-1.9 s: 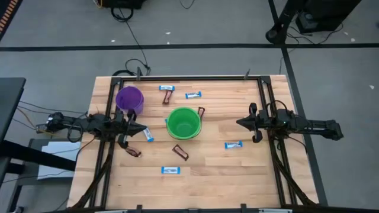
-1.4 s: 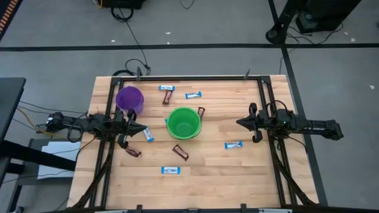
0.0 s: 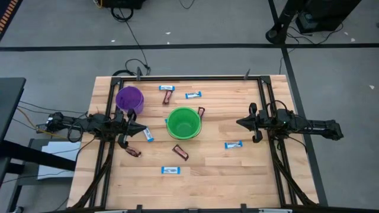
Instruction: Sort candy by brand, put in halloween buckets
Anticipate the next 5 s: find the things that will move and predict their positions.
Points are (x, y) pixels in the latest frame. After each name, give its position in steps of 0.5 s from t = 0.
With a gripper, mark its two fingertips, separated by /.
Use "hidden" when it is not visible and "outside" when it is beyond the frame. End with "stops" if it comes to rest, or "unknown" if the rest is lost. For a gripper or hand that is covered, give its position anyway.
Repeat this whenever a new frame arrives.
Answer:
robot's left gripper: (146, 129)/(146, 129) (146, 129)/(146, 129) (146, 129)/(146, 129) (146, 129)/(146, 129) (146, 129)/(146, 129) (146, 129)/(146, 129) (146, 128)/(146, 128) (145, 122)/(145, 123) (140, 119)/(140, 119) (143, 111)/(143, 111) (146, 104)/(148, 108)
robot's right gripper: (236, 121)/(236, 120) (236, 121)/(236, 120) (236, 121)/(236, 120) (237, 120)/(237, 119) (247, 112)/(247, 111) (235, 114)/(235, 113) (213, 109)/(213, 108) (202, 121)/(202, 120) (205, 115)/(205, 114) (205, 110)/(205, 109) (218, 127)/(218, 126)

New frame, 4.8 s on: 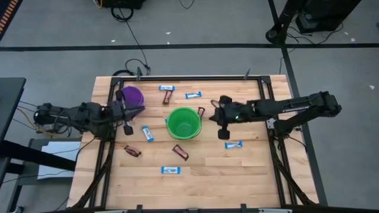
robot's right gripper: (209, 120)/(210, 119) (222, 132)/(222, 131) (228, 139)/(228, 138) (234, 148)/(234, 143) (234, 151)/(235, 144) (231, 151)/(233, 143) (229, 148)/(230, 141) (228, 152)/(230, 143) (228, 152)/(230, 144) (229, 155)/(231, 147) (230, 155)/(232, 148)

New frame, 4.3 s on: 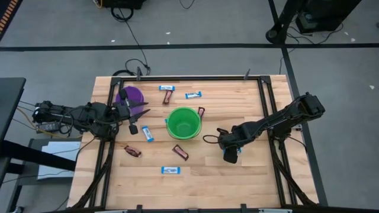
blue and white candy bar: (232, 150) hidden hidden hidden hidden (187, 112) (182, 121) (182, 122) (179, 114) stops
robot's left gripper: (149, 104)/(151, 110) (149, 104)/(151, 110) (149, 104)/(151, 110) (149, 104)/(151, 110) (142, 98)/(145, 104) (141, 101)/(144, 106) (141, 101)/(144, 106) (142, 101)/(144, 106) (159, 115)/(160, 121) (168, 112)/(169, 117) (171, 113)/(172, 118)
robot's right gripper: (228, 153)/(230, 146) (230, 156)/(233, 148) (231, 153)/(232, 149) (221, 150)/(222, 149) (195, 123)/(195, 121) (185, 116)/(185, 115) (180, 122)/(180, 121) (179, 123)/(179, 121) (177, 115)/(177, 113) stops

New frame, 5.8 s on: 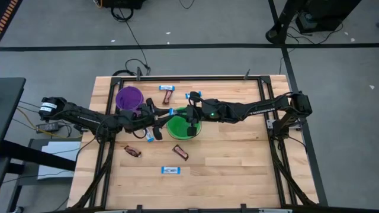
blue and white candy bar: (178, 113) (179, 111) (179, 112) (178, 113) (177, 113) (176, 112) (173, 114) (167, 120) (162, 125) hidden hidden
robot's left gripper: (172, 109)/(174, 114) (173, 111)/(173, 111) (172, 109)/(173, 111) (171, 105)/(174, 113) (173, 104)/(176, 112) (174, 107)/(174, 108) (172, 105)/(172, 106) (166, 117)/(166, 118) (162, 120)/(162, 121) (134, 81)/(135, 82) (126, 82)/(127, 83)
robot's right gripper: (175, 115)/(175, 114) (175, 115)/(175, 113) (175, 115)/(175, 114) (174, 117)/(174, 115) (174, 117)/(174, 115) (175, 115)/(175, 114) (179, 114)/(180, 110) (187, 112)/(188, 108) (188, 111)/(189, 107) (188, 112)/(189, 108) (188, 117)/(189, 113)

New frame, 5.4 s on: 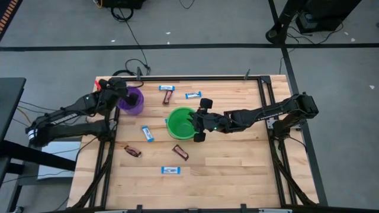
robot's left gripper: (125, 84)/(126, 85) (123, 82)/(128, 85) (146, 77)/(151, 81) (154, 79)/(159, 84) (153, 74)/(157, 78) (159, 67)/(163, 70) (165, 59)/(169, 61) (156, 74)/(161, 76) (160, 82)/(165, 84) (162, 84)/(166, 87) (159, 83)/(161, 87)
robot's right gripper: (188, 118)/(188, 114) (188, 118)/(188, 114) (188, 114)/(190, 110) (185, 106)/(186, 102) (190, 99)/(191, 94) (211, 74)/(212, 70) (208, 81)/(209, 78) (208, 79)/(210, 76) (208, 80)/(209, 77) (208, 81)/(209, 78) (206, 78)/(208, 75)

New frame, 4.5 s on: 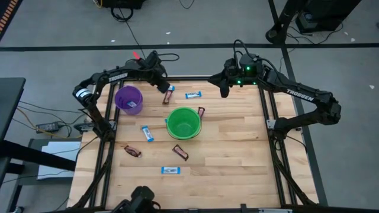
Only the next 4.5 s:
robot's left gripper: (162, 84)/(166, 87) (159, 83)/(161, 87) (161, 84)/(163, 89) (159, 89)/(160, 94) (161, 85)/(161, 90) (163, 85)/(163, 91) (166, 82)/(166, 88) (167, 86)/(167, 91) (166, 86)/(166, 86) (170, 76)/(170, 76)
robot's right gripper: (208, 81)/(209, 78) (206, 78)/(208, 75) (206, 78)/(207, 76) (206, 79)/(207, 76) (206, 82)/(206, 79) (205, 82)/(206, 80) (205, 84)/(206, 81) (204, 86)/(205, 83) stops

